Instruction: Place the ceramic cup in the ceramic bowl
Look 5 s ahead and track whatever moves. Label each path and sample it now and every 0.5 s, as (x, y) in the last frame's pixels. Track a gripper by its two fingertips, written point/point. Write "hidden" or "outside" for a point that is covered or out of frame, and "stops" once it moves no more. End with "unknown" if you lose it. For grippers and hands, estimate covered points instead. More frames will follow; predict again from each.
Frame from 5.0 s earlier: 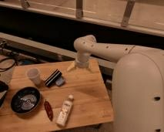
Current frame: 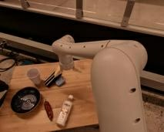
robot's right gripper: (58, 77)/(79, 73) (56, 78)/(77, 73) (55, 78)/(76, 73) (55, 79)/(76, 73) (55, 80)/(76, 74) (55, 81)/(75, 75) (55, 82)/(75, 75) (54, 83)/(75, 76) (48, 77)/(69, 71) (37, 71)/(57, 66) (37, 72)/(58, 67)

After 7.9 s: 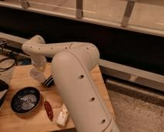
translucent plastic cup: (37, 75) (34, 78) (31, 80) (26, 79) (21, 79) (20, 81) (18, 83) (16, 86) (16, 87) (15, 88) (18, 90)
robot's right gripper: (42, 72)/(43, 71) (38, 74)/(39, 73) (34, 76)/(35, 76) (30, 75)/(32, 75) (26, 75)/(27, 74) (23, 78)/(26, 77) (21, 81)/(24, 79) (19, 82)/(22, 80) (19, 83)/(22, 81) (15, 87)/(25, 81) (13, 89)/(27, 80)

